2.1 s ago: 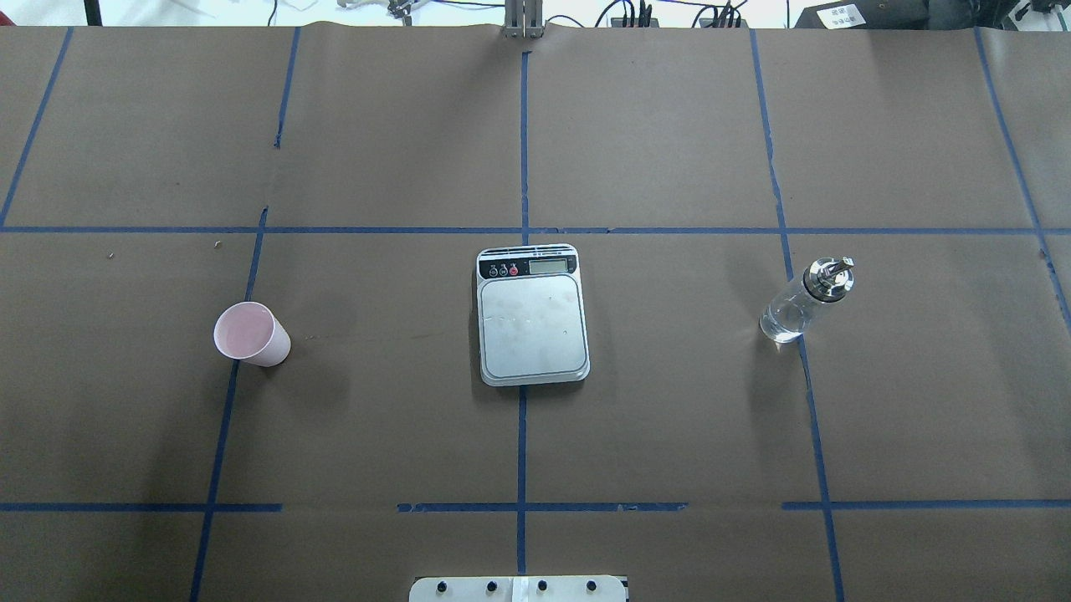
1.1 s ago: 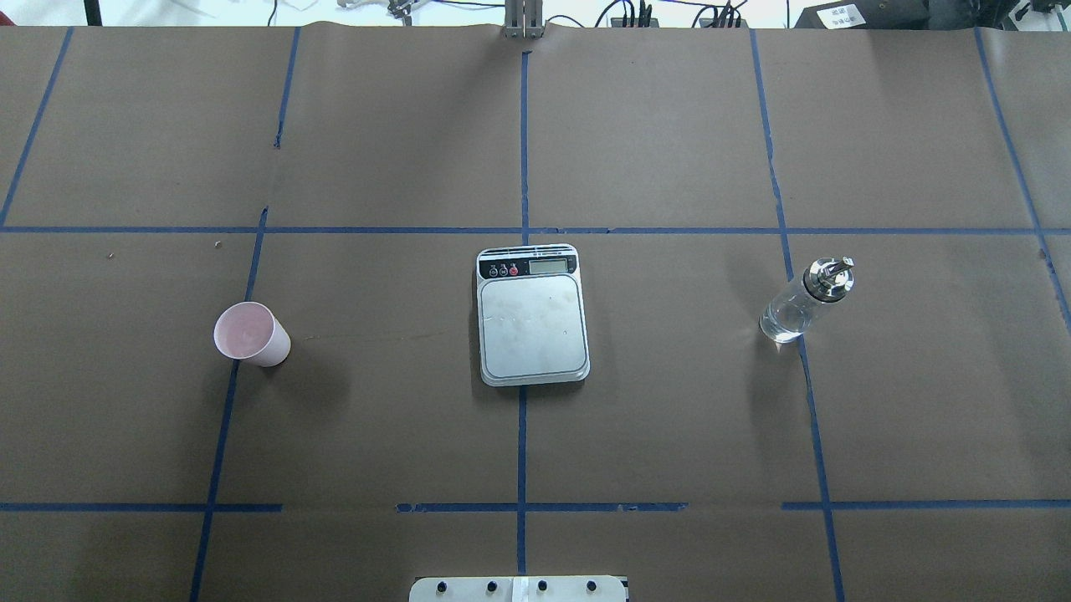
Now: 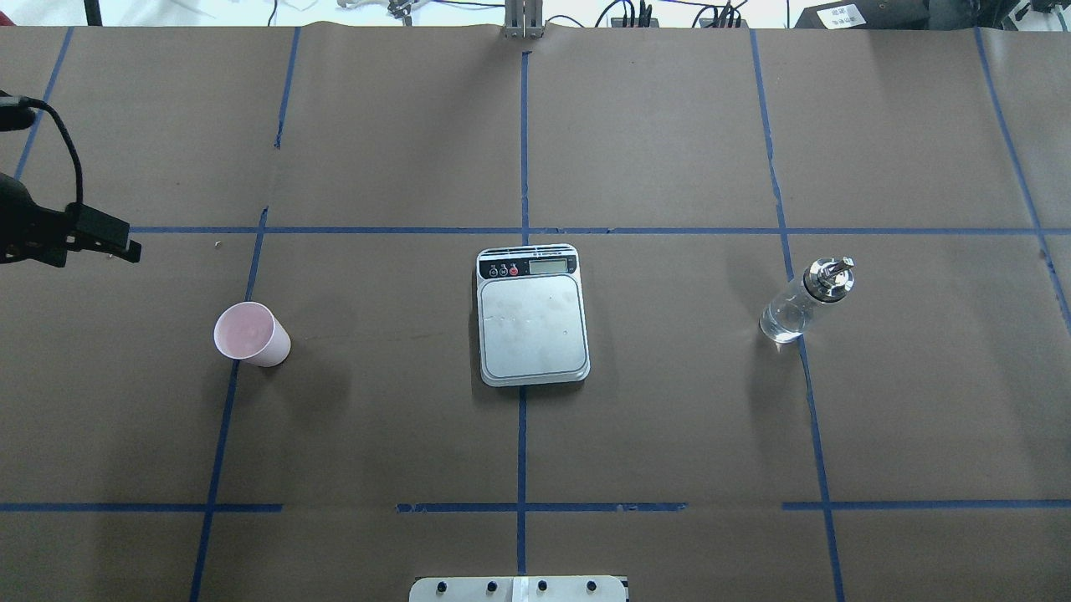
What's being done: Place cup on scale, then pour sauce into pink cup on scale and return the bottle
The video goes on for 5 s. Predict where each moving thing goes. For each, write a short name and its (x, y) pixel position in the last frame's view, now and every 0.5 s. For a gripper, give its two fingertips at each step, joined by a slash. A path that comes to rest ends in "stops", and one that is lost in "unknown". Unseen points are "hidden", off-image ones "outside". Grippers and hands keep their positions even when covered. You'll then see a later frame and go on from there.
pink plastic cup: (253, 334) (253, 334) (253, 334) (253, 334) (253, 334) (256, 332) (277, 321) (364, 285) (484, 294) (519, 299) (526, 299)
robot's left gripper: (64, 255)/(133, 251) (139, 308)/(206, 295) (182, 327)/(247, 311) (190, 340)/(254, 326) (202, 343)/(249, 333) (229, 340)/(231, 339) (242, 331)/(245, 331) (337, 295)/(340, 294) (453, 309)/(456, 307) (496, 314)/(498, 313) (506, 311)/(508, 310)

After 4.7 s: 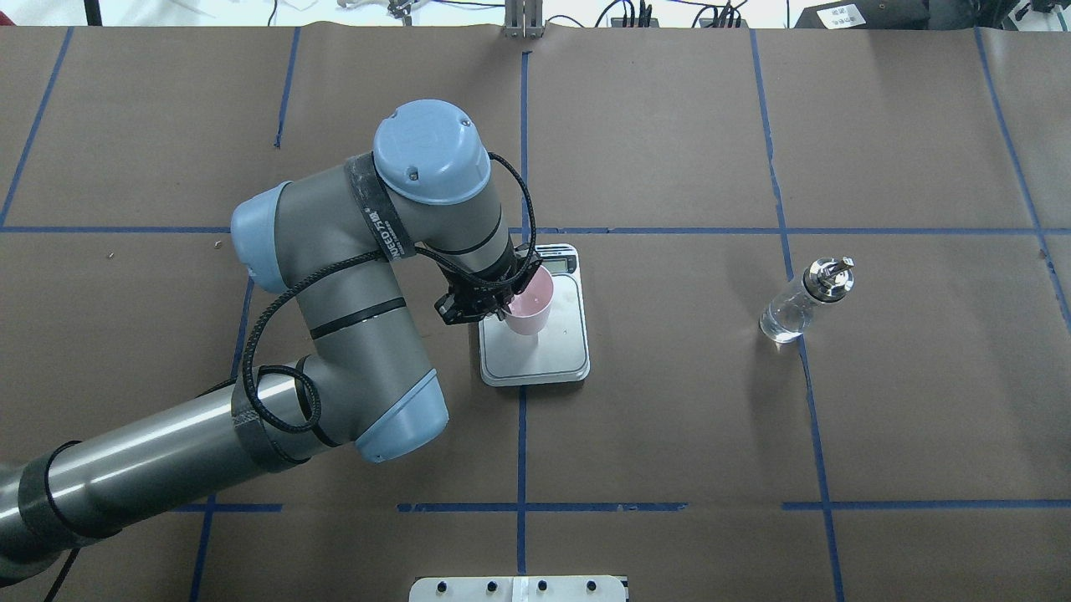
robot's left gripper: (501, 313)/(503, 312) (506, 312)/(508, 311) (499, 318)/(511, 310) (469, 328)/(527, 295) (422, 316)/(491, 283) (340, 281)/(417, 255) (224, 219)/(305, 204) (103, 161)/(190, 158) (30, 135)/(120, 140) (3, 147)/(94, 155) outside/(51, 178)
robot's right gripper: outside outside outside outside outside (1062, 202)/outside (957, 233)/(1033, 237) (885, 294)/(966, 300) (834, 346)/(910, 351) (821, 348)/(891, 348) (794, 334)/(862, 333)

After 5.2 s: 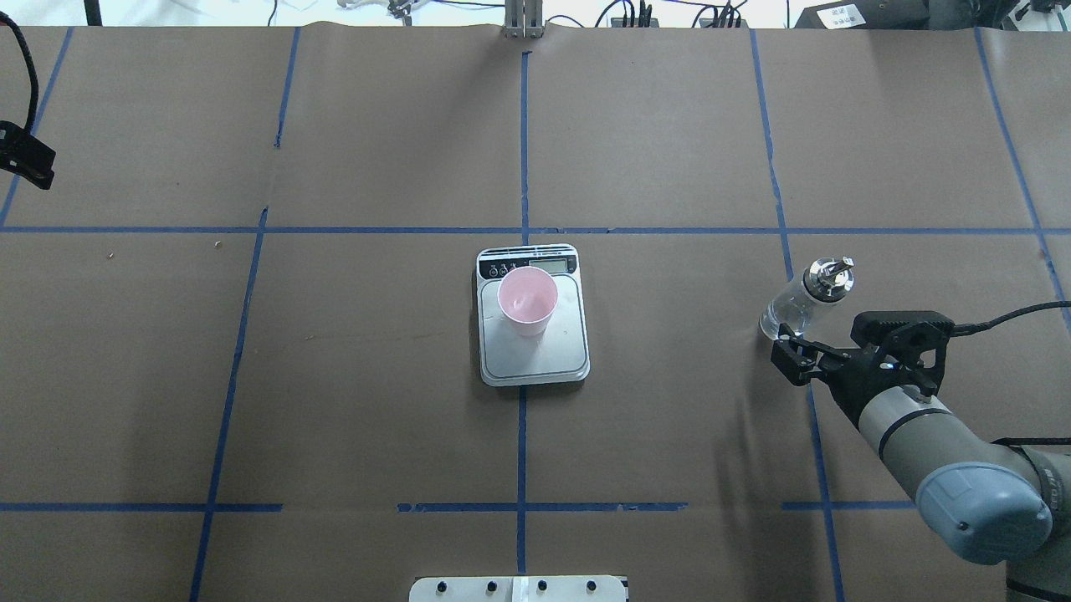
clear glass bottle with metal spout: (805, 301) (805, 301) (805, 301) (805, 301) (805, 301) (808, 296) (805, 298) (805, 297) (801, 292) (798, 288) (789, 266)
robot's right gripper: (784, 329)/(851, 328) (785, 324)/(852, 322) (774, 322)/(840, 319) (777, 322)/(844, 319) (780, 322)/(846, 318) (781, 316)/(847, 312) (771, 311)/(837, 306) (773, 305)/(838, 301) (771, 301)/(836, 297) (764, 290)/(814, 288) (749, 261)/(797, 257)

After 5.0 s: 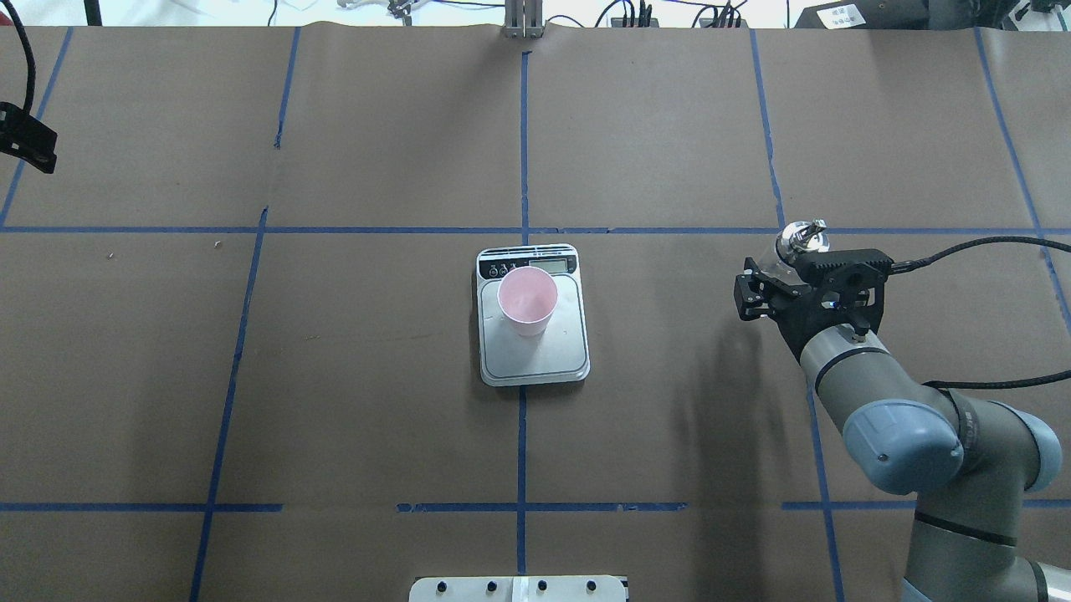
clear glass bottle with metal spout: (790, 268) (778, 242) (753, 211) (746, 196) (739, 181) (736, 181) (733, 185) (702, 206) (673, 216) (654, 216) (653, 210)
robot's left gripper: outside/(48, 164) outside/(41, 171) outside outside outside outside outside stops
robot's right gripper: (750, 263)/(797, 260) (737, 239)/(787, 225) (708, 215)/(759, 197) (712, 192)/(764, 166) (715, 177)/(766, 147) (718, 183)/(764, 150) (717, 186)/(760, 151) (685, 211)/(721, 178) (662, 217)/(686, 186) (645, 215)/(660, 186) (648, 207)/(655, 180)

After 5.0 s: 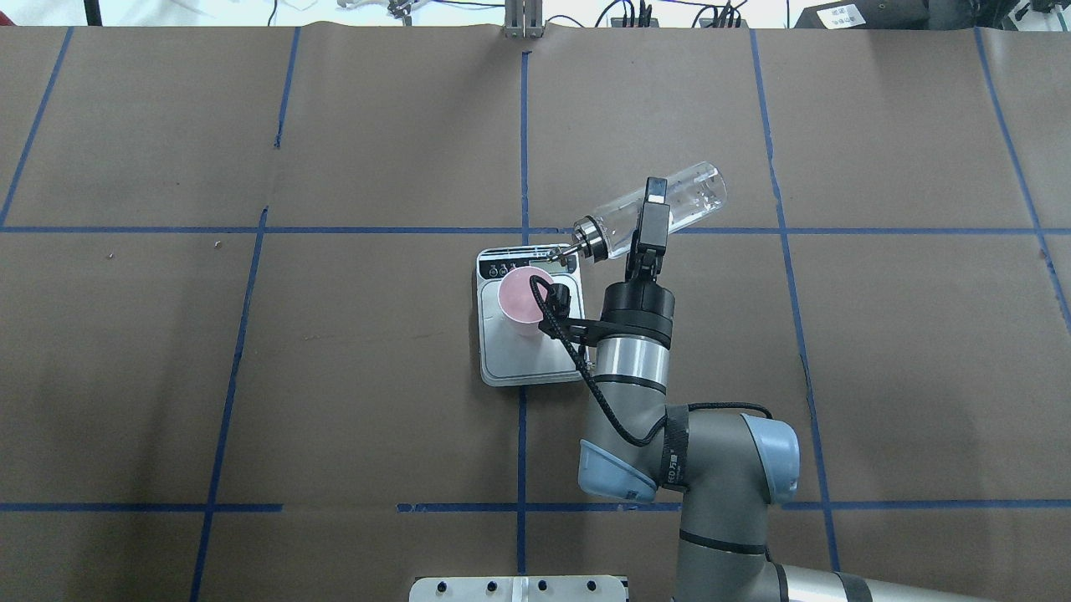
clear glass bottle with metal spout: (653, 211) (654, 203) (656, 199) (658, 196) (659, 189) (659, 189) (657, 193) (657, 197) (659, 204) (657, 207) (651, 208)
robot's right gripper: (648, 208)/(656, 181) (653, 200)/(652, 174) (659, 196)/(651, 171) (663, 191)/(649, 166) (667, 184)/(645, 160) (664, 184)/(645, 159) (658, 191)/(648, 162) (656, 196)/(652, 166) (654, 203)/(658, 173) (646, 209)/(657, 178) (630, 210)/(653, 176)

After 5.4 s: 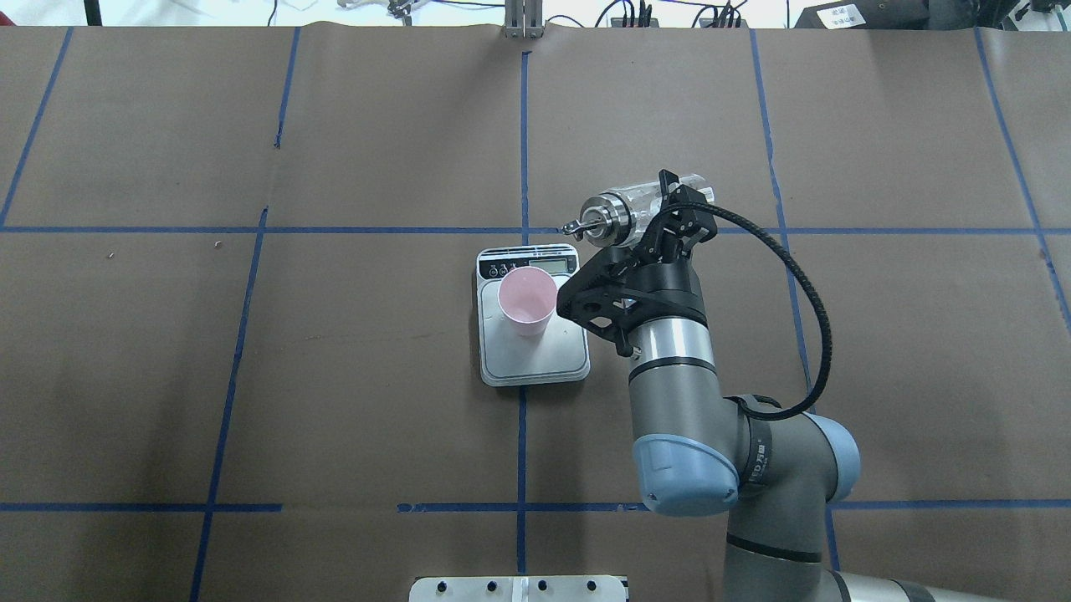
clear glass bottle with metal spout: (646, 209) (676, 221) (700, 229) (724, 234) (755, 243) (786, 253) (806, 260) (815, 267) (819, 266) (821, 261) (823, 256)
robot's right gripper: (631, 210)/(665, 176) (656, 219)/(703, 191) (667, 226)/(720, 209) (696, 212)/(748, 207) (721, 213)/(769, 219) (758, 233)/(804, 242) (783, 254)/(830, 262) (791, 261)/(837, 269) (793, 259)/(839, 269) (796, 253)/(842, 265) (802, 242)/(846, 257)

